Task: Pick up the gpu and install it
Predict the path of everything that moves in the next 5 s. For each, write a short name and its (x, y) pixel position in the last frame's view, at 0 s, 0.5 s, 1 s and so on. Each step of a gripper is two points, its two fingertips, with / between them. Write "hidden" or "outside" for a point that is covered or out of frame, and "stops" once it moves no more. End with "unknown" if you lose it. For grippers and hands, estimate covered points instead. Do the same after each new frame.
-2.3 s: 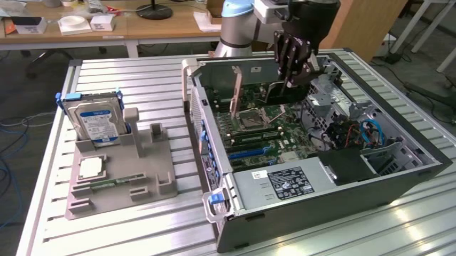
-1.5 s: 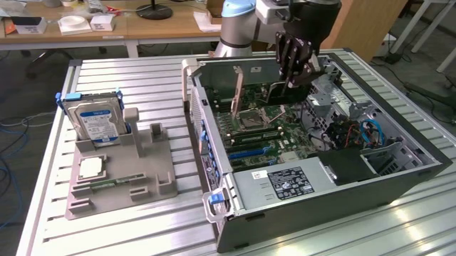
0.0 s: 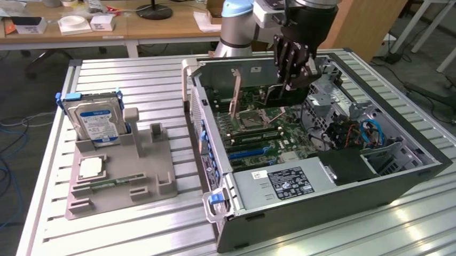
graphics card with metal bracket: (267, 95) (267, 96) (266, 96) (266, 97) (265, 98) (264, 98) (263, 99) (261, 99) stops
black two-finger gripper: (287, 92)/(284, 87) (287, 92)/(283, 88) (286, 93)/(283, 89) (286, 94)/(282, 89) (285, 94)/(282, 90) (284, 95)/(281, 91) (282, 96)/(279, 92) (281, 97)/(278, 92) stops

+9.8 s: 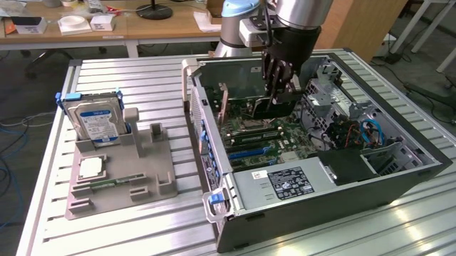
graphics card with metal bracket: (255, 107) (255, 108) (254, 110) (254, 112) (254, 114) (253, 116) (253, 117) (252, 119) (252, 121) stops
black two-finger gripper: (274, 105)/(271, 101) (273, 107)/(270, 102) (273, 108)/(270, 104) (272, 110)/(269, 106) (272, 112)/(269, 107) (272, 113)/(269, 109) (271, 115)/(268, 111) (270, 117)/(267, 113) (270, 119)/(267, 115) (269, 122)/(266, 117) (268, 124)/(265, 119)

